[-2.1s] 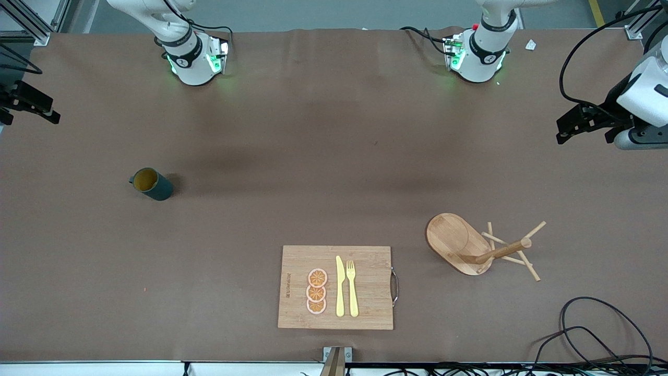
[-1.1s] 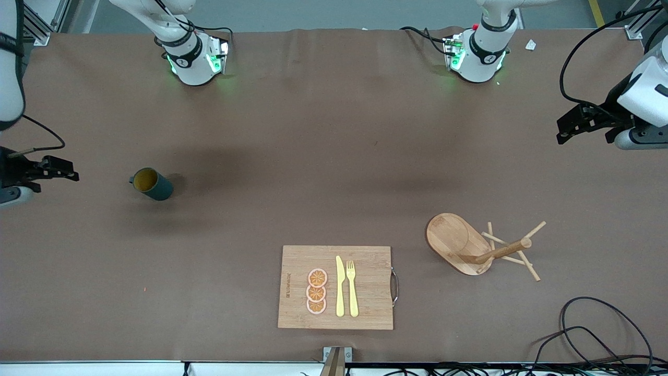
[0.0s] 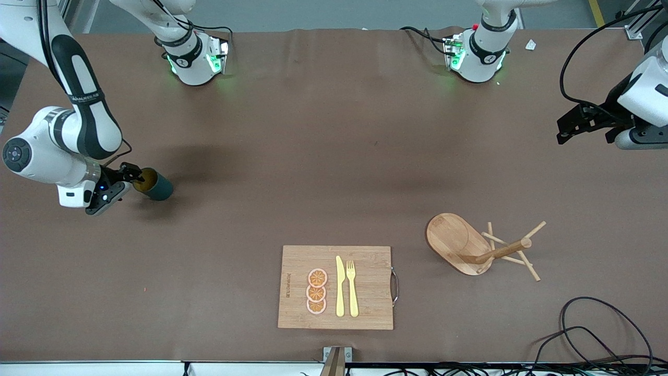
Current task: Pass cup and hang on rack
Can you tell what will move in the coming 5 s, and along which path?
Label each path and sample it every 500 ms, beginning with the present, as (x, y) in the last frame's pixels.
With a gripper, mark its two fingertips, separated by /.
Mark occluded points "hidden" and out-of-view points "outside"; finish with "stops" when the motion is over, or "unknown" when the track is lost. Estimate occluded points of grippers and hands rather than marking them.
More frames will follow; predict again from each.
dark teal cup: (153, 184) (160, 182) (167, 180) (198, 176) (261, 171) (310, 164) (334, 166) (344, 166) stops
robot's left gripper: (561, 141)/(605, 139) (561, 141)/(605, 139) (561, 141)/(605, 139) (561, 141)/(606, 139) (561, 141)/(606, 140) (559, 144)/(603, 144) (556, 145)/(601, 152) (546, 147)/(588, 154) (522, 147)/(563, 148) (489, 141)/(528, 138) (438, 125)/(477, 116)
robot's right gripper: (119, 197)/(140, 179) (136, 193)/(146, 184) (146, 187)/(146, 186) (181, 183)/(182, 183) (247, 171)/(248, 171) (298, 163)/(299, 163) (325, 165)/(326, 165) (335, 164)/(336, 164) (326, 168)/(340, 168) (296, 166)/(327, 161) (180, 178)/(215, 175)

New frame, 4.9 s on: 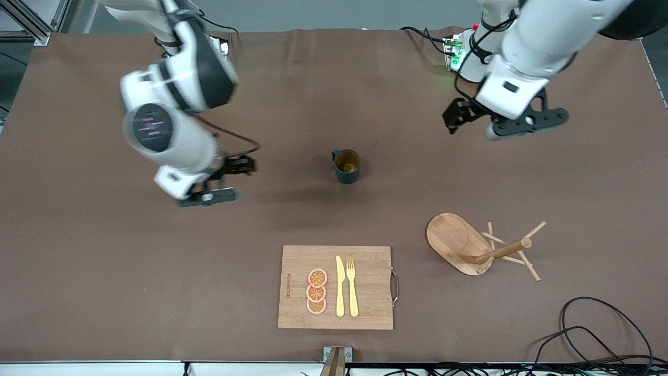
dark teal cup: (347, 166) (347, 166) (347, 166) (347, 166) (347, 166) (347, 166) (347, 167) (347, 170) (346, 174) (350, 176) (354, 178)
robot's left gripper: (451, 130)/(490, 122) (397, 114)/(434, 100) (353, 115)/(383, 97) (331, 144)/(354, 124) (330, 155)/(349, 135) (324, 163)/(344, 145) (329, 170)/(347, 154) (334, 168)/(343, 159) (336, 167)/(340, 163) stops
robot's right gripper: (212, 176)/(247, 172) (124, 174)/(161, 174) (55, 173)/(94, 173) (38, 170)/(79, 171) (47, 162)/(87, 161) (45, 155)/(85, 155) (41, 138)/(81, 139) (32, 118)/(74, 119) (29, 111)/(72, 112) stops

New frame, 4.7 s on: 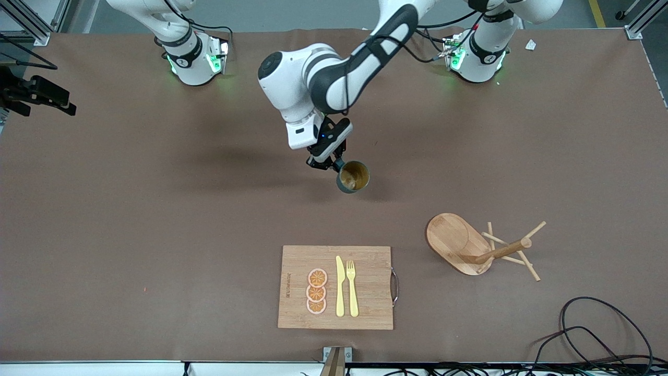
dark teal cup: (353, 176) (358, 179) (377, 182) (419, 191) (459, 195) (461, 205) (476, 216) (485, 223) (490, 230) (483, 245) (482, 243)
robot's left gripper: (337, 170)/(342, 165) (338, 170)/(342, 164) (361, 172)/(364, 165) (415, 180)/(418, 172) (465, 183)/(467, 176) (468, 195)/(469, 189) (484, 207)/(485, 201) (495, 213)/(496, 207) (502, 217)/(501, 212) (502, 222)/(502, 208) (524, 222)/(523, 197)

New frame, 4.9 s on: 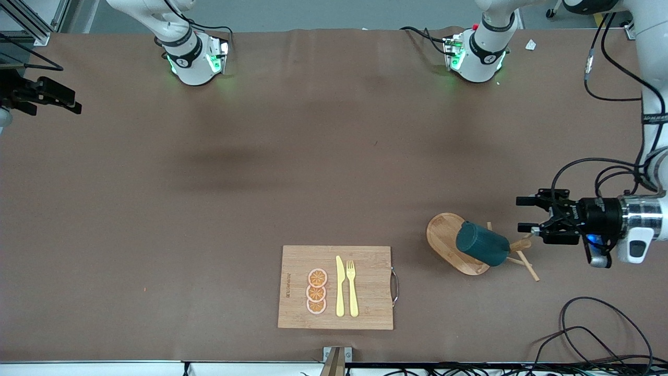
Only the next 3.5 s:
robot's left gripper: (518, 226)/(516, 202) (532, 199)/(540, 176) (536, 169)/(566, 157) (569, 164)/(609, 160) (576, 152)/(619, 148) (588, 146)/(633, 142) stops

